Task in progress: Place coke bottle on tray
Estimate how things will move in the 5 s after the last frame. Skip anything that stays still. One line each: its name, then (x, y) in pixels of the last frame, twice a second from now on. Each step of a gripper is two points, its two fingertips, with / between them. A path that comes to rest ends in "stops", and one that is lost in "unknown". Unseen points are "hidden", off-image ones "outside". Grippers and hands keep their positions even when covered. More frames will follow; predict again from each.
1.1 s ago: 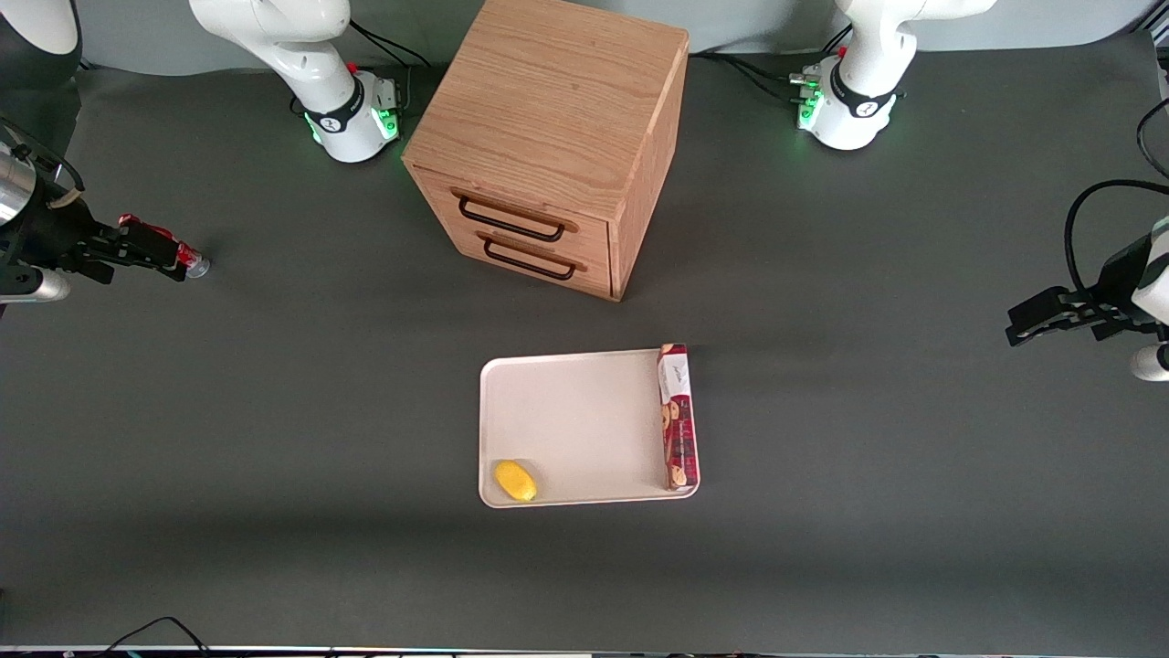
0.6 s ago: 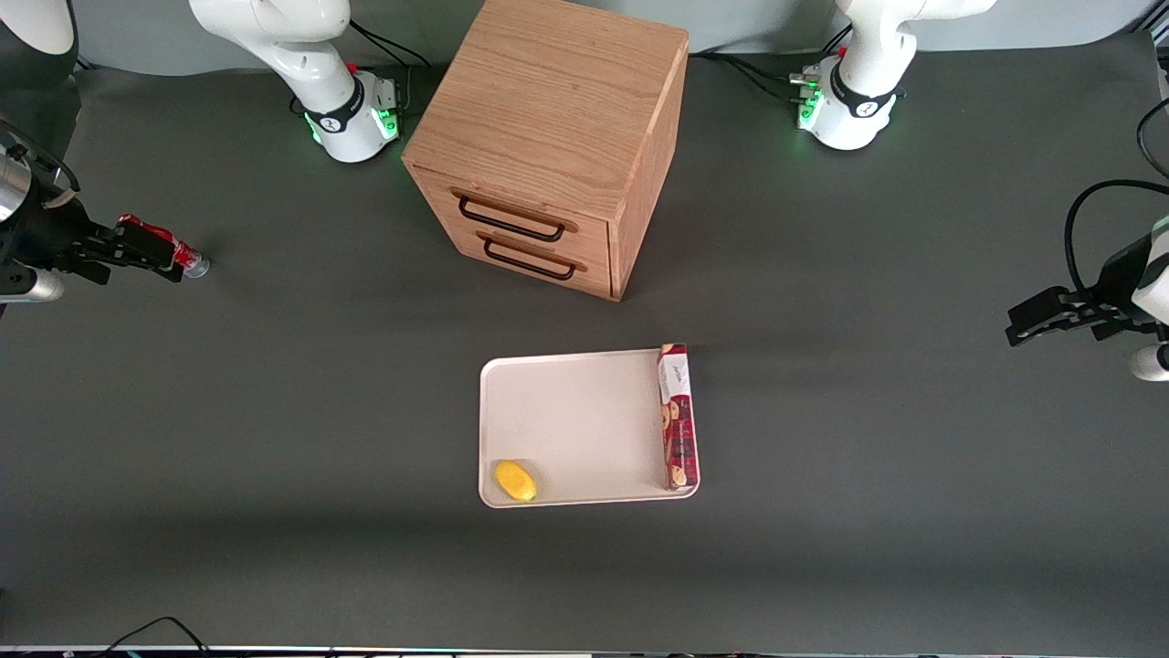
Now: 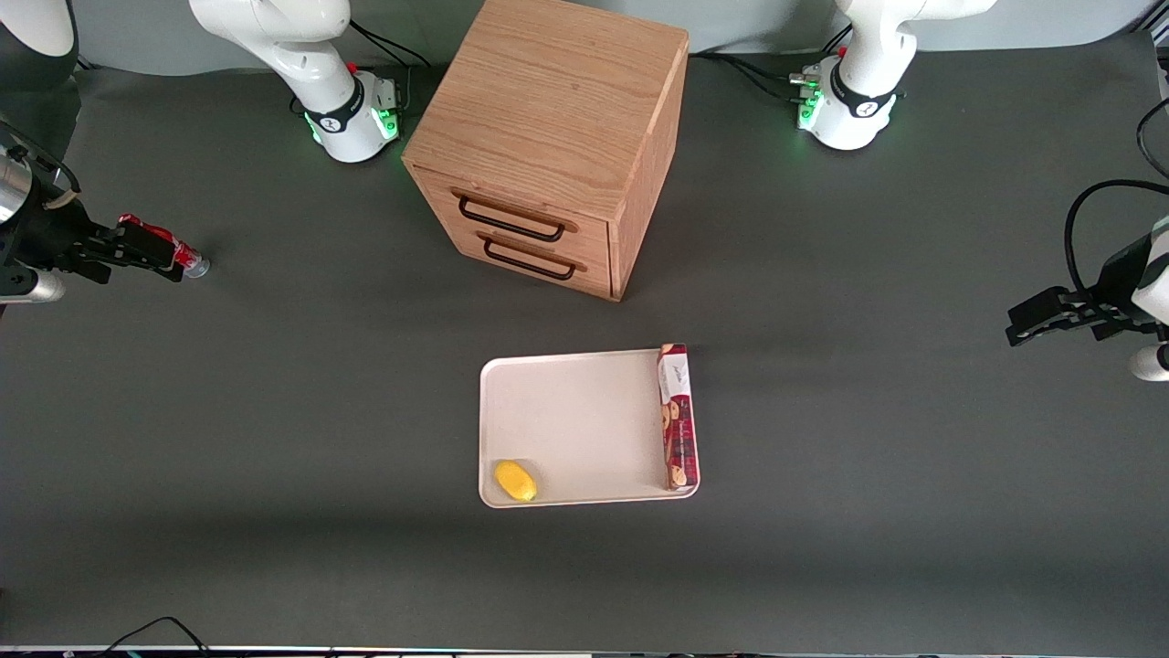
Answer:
gripper: (113, 278)/(179, 276) (110, 276)/(178, 275) (64, 260)/(129, 260) (62, 226)/(117, 226) (89, 220)/(137, 219) (105, 225)/(149, 222) (111, 232)/(154, 230) (115, 233)/(156, 231) (127, 234)/(157, 232) (134, 235)/(150, 234) (128, 241)/(144, 239)

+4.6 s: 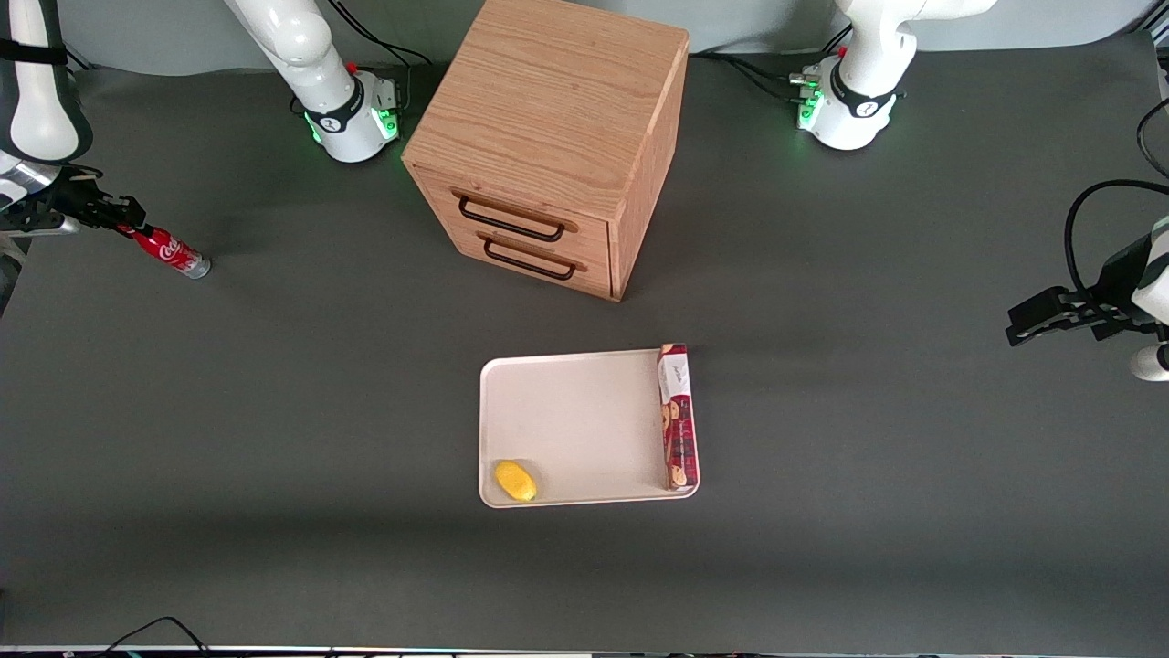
red coke bottle: (170, 250) (150, 254) (129, 257) (114, 260) (219, 282) (325, 304) (427, 331) (471, 370) (499, 397) (499, 413) (499, 416)
gripper: (134, 235)/(150, 234) (118, 246)/(134, 243) (49, 236)/(69, 231) (62, 245)/(85, 242) (194, 272)/(218, 272) (272, 278)/(295, 279) (400, 310)/(422, 314) (449, 361)/(469, 366) (475, 382)/(494, 387) (478, 399)/(497, 404) (468, 401)/(502, 410)

